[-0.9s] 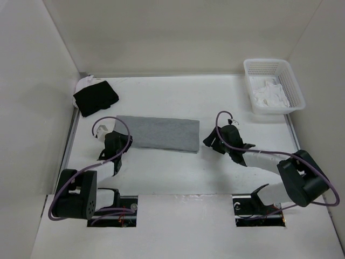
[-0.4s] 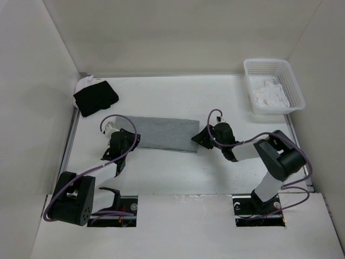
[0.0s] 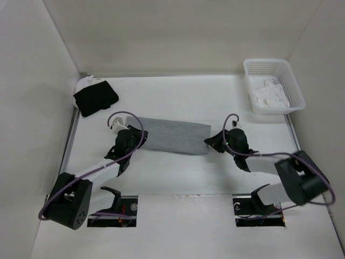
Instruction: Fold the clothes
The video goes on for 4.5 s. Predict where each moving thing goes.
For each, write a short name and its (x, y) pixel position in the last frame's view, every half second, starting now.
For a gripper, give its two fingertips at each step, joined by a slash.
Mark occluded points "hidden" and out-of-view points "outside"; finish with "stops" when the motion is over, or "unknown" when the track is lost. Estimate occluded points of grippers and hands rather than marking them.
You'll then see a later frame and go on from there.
robot's left gripper: (144, 133)/(147, 132) (150, 133)/(152, 131) (134, 130)/(136, 128) (157, 129)/(159, 127) (158, 141)/(160, 140) (154, 138)/(157, 136) (157, 130)/(159, 128) (151, 123)/(154, 120) (137, 128)/(144, 123) (109, 146)/(118, 137)
robot's right gripper: (205, 140)/(205, 140) (198, 119)/(198, 119) (145, 132)/(154, 130) (171, 122)/(171, 122) (180, 125)/(180, 125) (187, 123)/(187, 123) (178, 150)/(178, 150) (181, 154)/(182, 154) (184, 132)/(192, 132) (198, 130)/(212, 133)

